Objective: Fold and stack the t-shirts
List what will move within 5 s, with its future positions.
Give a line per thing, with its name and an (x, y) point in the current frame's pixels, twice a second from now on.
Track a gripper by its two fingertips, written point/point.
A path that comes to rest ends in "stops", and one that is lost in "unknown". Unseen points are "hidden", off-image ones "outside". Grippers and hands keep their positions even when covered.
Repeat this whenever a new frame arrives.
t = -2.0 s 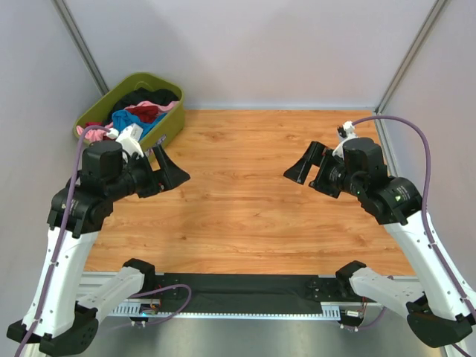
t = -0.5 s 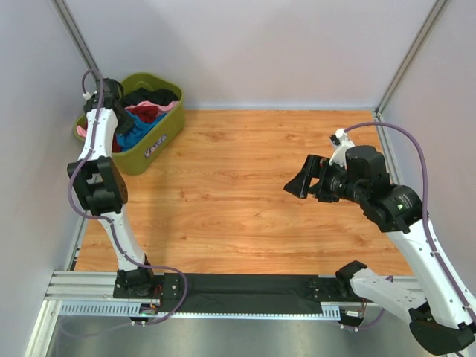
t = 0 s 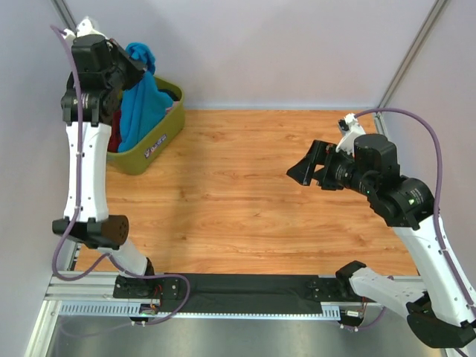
blue t-shirt: (141, 103) (189, 164) (183, 170) (180, 170) (184, 172) (199, 188) (231, 213) stops
robot's left gripper: (145, 65)/(145, 65) (228, 196)/(234, 194) (184, 202)/(197, 194) (154, 203)/(168, 193) (149, 197)/(163, 187) (152, 194)/(167, 185) (165, 196)/(179, 187) (177, 182)/(193, 176) (183, 167)/(199, 163) (185, 167)/(200, 164) (196, 163)/(196, 163)
robot's right gripper: (289, 171)/(311, 174) (298, 184)/(322, 189) (263, 194)/(281, 197) (215, 189)/(231, 190) (230, 208)/(230, 208) (285, 224)/(286, 224) (311, 229)/(315, 229) (311, 204)/(321, 206) (296, 208)/(306, 211) (299, 211)/(304, 213) (306, 207)/(306, 207)

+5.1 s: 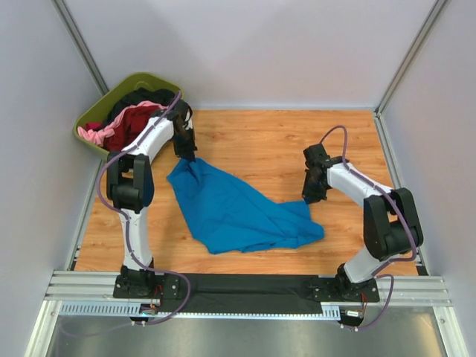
blue t-shirt: (234, 213) (259, 190) (272, 196) (251, 218) (247, 222) (247, 222) (250, 211) (305, 153) (298, 192) (290, 185) (285, 161)
robot's left gripper: (195, 161)/(195, 161) (174, 143)/(174, 143) (171, 186)/(171, 186) (183, 205)/(196, 201) (200, 196)/(210, 195) (203, 201)/(211, 201) (205, 168)/(205, 168) (155, 123)/(155, 123) (141, 130)/(141, 130) (167, 126)/(167, 126) (173, 119)/(173, 119)
robot's right gripper: (308, 202)/(308, 202) (356, 154)/(356, 154) (373, 143)/(373, 143) (353, 200)/(353, 200) (347, 204)/(347, 204) (344, 203)/(344, 203) (360, 172)/(360, 172) (435, 113)/(435, 113) outside (451, 87)/(451, 87) (413, 83)/(413, 83)

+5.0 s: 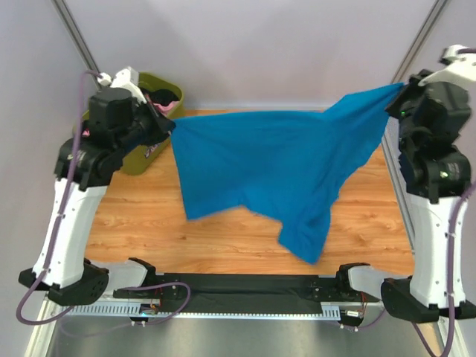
blue t-shirt: (278, 164) (337, 141) (317, 190) (264, 212) (267, 187) (268, 188) (268, 192) (269, 196) stops
robot's left gripper: (175, 123)/(175, 123) (151, 115)/(151, 115) (158, 102)/(158, 102) (186, 152)/(186, 152) (183, 140)/(183, 140) (180, 141)/(180, 141) (178, 149)/(178, 149) (182, 159)/(182, 159) (181, 167)/(182, 167) (181, 157)/(190, 155) (186, 171)/(194, 169)
robot's right gripper: (405, 88)/(405, 88) outside outside (331, 116)/(331, 116) (324, 101)/(324, 101) (342, 127)/(342, 127) (344, 140)/(344, 140) (343, 156)/(343, 156) (343, 163)/(344, 164) (338, 154)/(343, 157) (302, 158)/(311, 162)

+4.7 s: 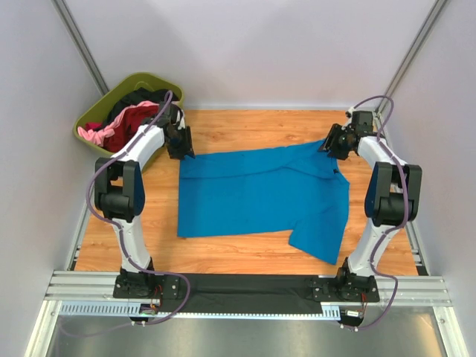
robot's left gripper: (186, 159)/(195, 157) (184, 176)/(191, 174) (183, 179)/(191, 177) (181, 182)/(186, 180) (173, 181)/(181, 180) (185, 169)/(193, 166) (186, 175)/(194, 172) (194, 157)/(202, 154) (194, 156)/(203, 154) (199, 162)/(208, 160) (197, 163)/(206, 161)
robot's right gripper: (319, 150)/(328, 155) (294, 156)/(303, 159) (297, 159)/(303, 161) (298, 167)/(298, 167) (303, 178)/(303, 178) (312, 166)/(317, 168) (321, 174)/(327, 176) (327, 142)/(334, 146) (325, 142)/(331, 145) (325, 141)/(329, 144) (333, 141)/(333, 141)

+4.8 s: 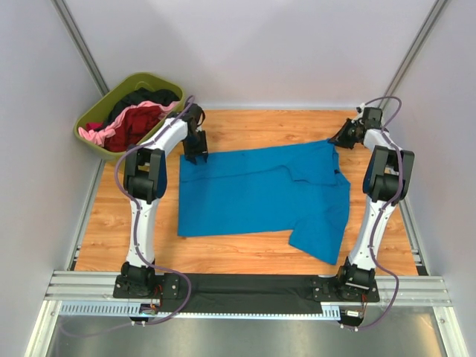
blue t-shirt: (270, 195) (272, 192) (273, 190) (273, 190) (273, 190) (273, 190) (273, 189) (272, 189) (271, 188) (270, 186) (269, 180)
robot's left gripper: (197, 163)/(206, 161) (199, 158)/(209, 156) (202, 152)/(213, 148) (200, 156)/(213, 153) (187, 207)/(200, 203) (180, 214)/(192, 209) (179, 221)/(189, 216) (179, 230)/(188, 224) (183, 226)/(186, 224) (183, 224)/(183, 224) (182, 199)/(182, 199)
robot's right gripper: (331, 142)/(331, 142) (336, 139)/(336, 139) (343, 135)/(346, 140) (353, 172)/(359, 181) (342, 238)/(348, 246) (335, 251)/(340, 259) (336, 253)/(336, 253) (334, 245)/(334, 245) (335, 229)/(336, 229) (339, 215)/(339, 215) (342, 191)/(342, 191)

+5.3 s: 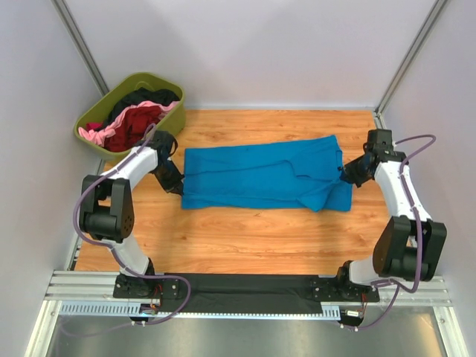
robot's left gripper: (182, 194)/(182, 194) (183, 185)/(183, 185) (186, 177)/(186, 177) (184, 178)/(184, 178) (184, 178)/(184, 178) (184, 176)/(185, 176) (177, 177)/(189, 172) (183, 190)/(195, 186) (185, 201)/(196, 197) (181, 201)/(193, 197) (184, 207)/(194, 200)
robot's right gripper: (342, 178)/(342, 178) (342, 161)/(342, 161) (338, 151)/(338, 151) (335, 149)/(335, 149) (334, 142)/(334, 142) (332, 141)/(332, 142) (344, 159)/(350, 166) (345, 178)/(350, 185) (345, 186)/(350, 191) (351, 197)/(351, 197) (354, 213)/(354, 213)

